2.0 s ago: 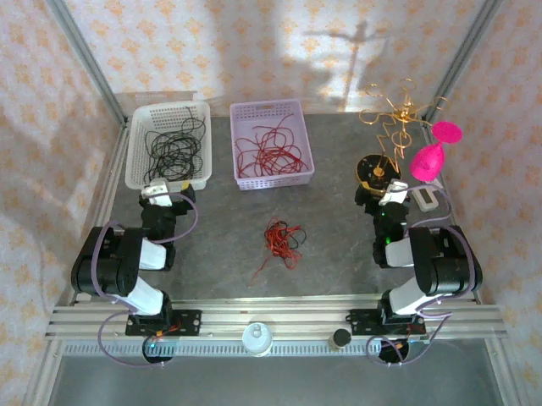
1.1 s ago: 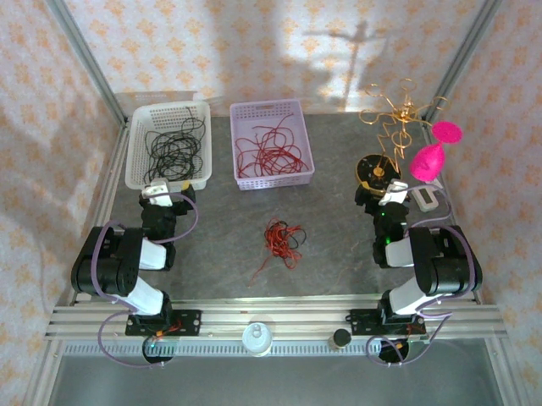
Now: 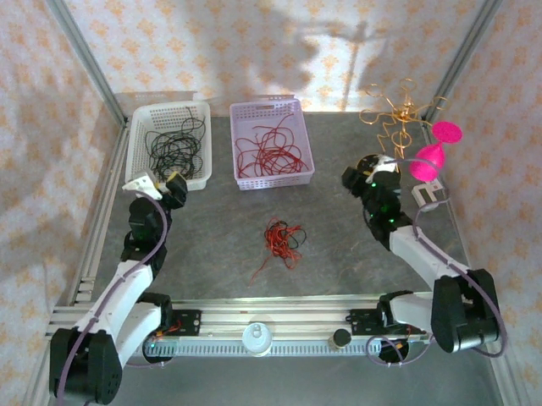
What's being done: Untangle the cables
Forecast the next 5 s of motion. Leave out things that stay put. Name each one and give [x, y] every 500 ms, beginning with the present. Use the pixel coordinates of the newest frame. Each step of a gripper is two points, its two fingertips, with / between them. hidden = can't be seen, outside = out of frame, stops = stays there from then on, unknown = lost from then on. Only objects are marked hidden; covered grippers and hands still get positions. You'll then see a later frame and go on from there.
black cable: [286, 234] [286, 234] [286, 233] [286, 231] [289, 216] [290, 212] [289, 207] [285, 208] [286, 206] [283, 189] [270, 143]
red cable: [274, 249] [274, 249] [274, 248] [274, 248] [280, 245] [282, 244] [282, 241] [282, 241] [283, 240] [285, 235] [282, 232]
red cable: [281, 237] [281, 237] [281, 237] [282, 236] [287, 233] [289, 231] [289, 228] [289, 228] [289, 227] [292, 223] [296, 221]
red cable: [282, 245] [282, 245] [282, 245] [283, 245] [289, 240] [290, 239] [290, 234] [290, 234] [291, 233] [293, 230] [296, 228]
black cable: [280, 233] [280, 233] [281, 233] [281, 233] [287, 229] [289, 227] [290, 223] [290, 223] [290, 223] [293, 219] [295, 216]
robot's left gripper: [157, 180]/[176, 173] [211, 205]/[223, 204] [234, 215]/[245, 219] [239, 210]/[250, 215] [272, 189]/[283, 201] [291, 193]/[295, 199] [289, 186]/[289, 187] [283, 177]/[283, 177] [286, 176]/[286, 176] [284, 169]/[284, 169] [264, 123]/[264, 123]
robot's right gripper: [350, 169]/[363, 174] [310, 232]/[319, 232] [300, 237]/[306, 237] [306, 228]/[306, 228] [306, 190]/[306, 190] [302, 190]/[302, 190] [318, 168]/[329, 165] [288, 210]/[299, 197] [270, 203]/[277, 197] [283, 204]/[286, 203] [286, 213]/[290, 212]

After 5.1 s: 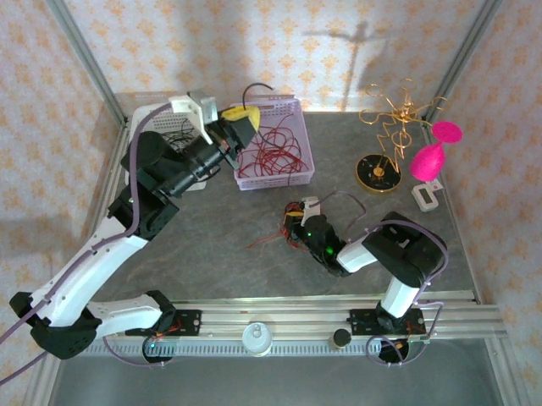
black cable: [267, 134] [241, 119] [215, 114] [180, 108] [167, 108] [171, 127] [175, 141] stops
robot's left gripper: [256, 109]/[256, 109] [230, 71]/[231, 71] [200, 68]/[200, 68] [161, 48]/[161, 48] [143, 59]/[143, 59] [153, 96]/[154, 96] [163, 136]/[176, 131] [149, 148]/[169, 140] [217, 206]/[230, 207] [256, 232]/[267, 240] [268, 223]/[277, 232]
robot's right gripper: [288, 214]/[291, 214] [288, 215]/[293, 215] [285, 201]/[296, 198] [294, 209]/[305, 206] [300, 209]/[313, 208] [324, 215]/[335, 217] [324, 222]/[332, 224] [318, 219]/[323, 219] [305, 211]/[311, 211] [308, 209]/[315, 209] [309, 213]/[316, 213]

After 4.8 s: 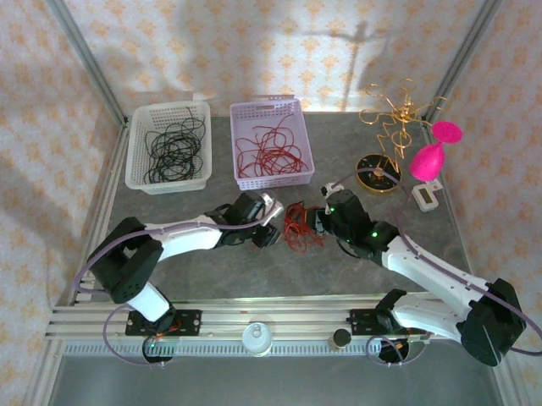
red cable: [284, 233] [285, 232] [286, 230] [288, 228] [290, 225] [289, 222] [289, 219] [288, 213] [284, 201] [267, 163] [267, 148]
red cable: [300, 230] [300, 230] [300, 230] [299, 232] [299, 233] [299, 235] [298, 239] [293, 240] [293, 241] stops
robot's left gripper: [268, 225]/[277, 233] [260, 228]/[270, 239] [265, 238]/[266, 240] [273, 226]/[273, 226] [272, 213]/[272, 213] [273, 193]/[273, 193] [279, 184]/[279, 184] [278, 159]/[278, 159] [275, 139]/[275, 139] [223, 78]/[223, 78] [236, 73]/[237, 73]
robot's right gripper: [309, 213]/[316, 213] [310, 214]/[318, 214] [310, 214]/[318, 213] [293, 222]/[301, 217] [280, 211]/[287, 202] [284, 219]/[291, 210] [277, 204]/[284, 195] [282, 207]/[282, 206] [287, 200]/[288, 200] [295, 211]/[297, 210] [290, 207]/[298, 204]

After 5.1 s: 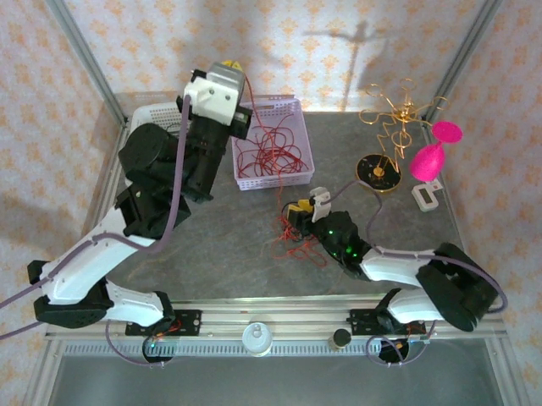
red cable: [268, 146] [265, 112] [279, 110] [282, 130] [282, 141] [280, 144] stops
red cable: [299, 229] [299, 229] [299, 229] [299, 229] [299, 229] [300, 228] [301, 227] [301, 227] [301, 227] [302, 223] [302, 211]
robot's left gripper: [233, 64]/[233, 64] [246, 22]/[246, 22] [252, 26]/[252, 26] [267, 93]/[268, 93] [267, 126]/[267, 126] [257, 150]/[264, 150] [242, 136]/[254, 137] [244, 181]/[255, 184] [245, 217]/[255, 218] [247, 215]/[256, 216] [259, 197]/[271, 204]
robot's right gripper: [290, 206]/[299, 202] [302, 202]/[312, 198] [314, 209]/[325, 206] [315, 212]/[327, 210] [319, 208]/[332, 209] [323, 210]/[336, 213] [326, 218]/[337, 220] [320, 204]/[330, 205] [318, 217]/[325, 217] [323, 211]/[323, 211] [317, 183]/[317, 183]

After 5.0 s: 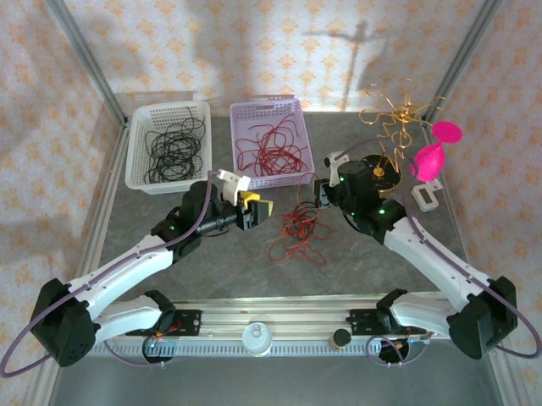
red cable: [302, 211] [303, 206] [302, 206] [290, 196] [289, 195] [288, 190] [287, 182] [285, 172] [285, 169] [280, 151] [270, 137]
red cable: [297, 241] [297, 240] [297, 240] [295, 239] [294, 238] [294, 238] [294, 237] [293, 236] [291, 235] stops
black cable: [301, 220] [301, 219] [302, 219] [298, 222] [298, 222] [298, 222] [296, 222] [291, 222] [289, 220] stops
robot's left gripper: [259, 197]/[271, 203] [288, 186]/[298, 198] [301, 187]/[301, 187] [299, 180]/[299, 181] [293, 189]/[293, 189] [288, 188]/[288, 188] [279, 169]/[279, 169] [278, 157]/[278, 157] [279, 153]/[279, 154] [271, 131]/[271, 131] [264, 113]/[264, 113]
robot's right gripper: [317, 182]/[317, 182] [312, 178]/[312, 178] [306, 185]/[306, 185] [318, 167]/[319, 166] [329, 136]/[333, 134] [342, 106]/[352, 100] [354, 130]/[376, 123] [280, 210]/[289, 196] [266, 190]/[276, 182] [271, 193]/[276, 191] [276, 203]/[279, 201]

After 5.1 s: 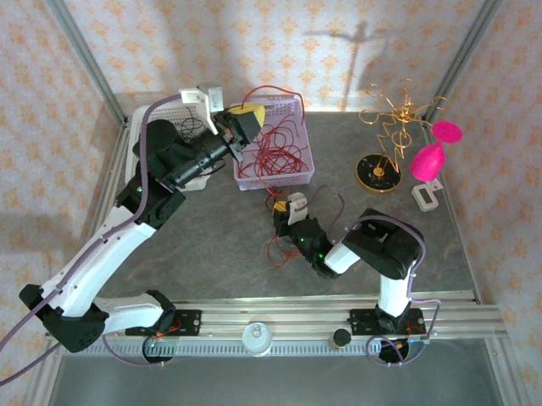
red cable: [268, 134] [260, 120] [258, 119] [260, 125] [261, 129] [259, 112] [257, 95] [260, 96] [265, 123] [269, 149] [270, 153]
robot's left gripper: [261, 107]/[262, 107] [244, 83]/[244, 83] [254, 102]/[254, 102] [253, 103]/[253, 104] [255, 108]/[255, 108] [250, 81]/[250, 81] [249, 60]/[249, 60] [257, 66]/[257, 66] [269, 93]/[269, 93] [263, 131]/[267, 130] [257, 130]/[267, 127]
robot's right gripper: [277, 204]/[279, 203] [277, 212]/[284, 210] [269, 207]/[280, 193] [266, 196]/[275, 180] [256, 185]/[257, 180] [261, 182]/[261, 182] [259, 182]/[265, 177] [281, 183]/[294, 176] [310, 202]/[325, 199] [315, 210]/[332, 210] [313, 209]/[330, 210]

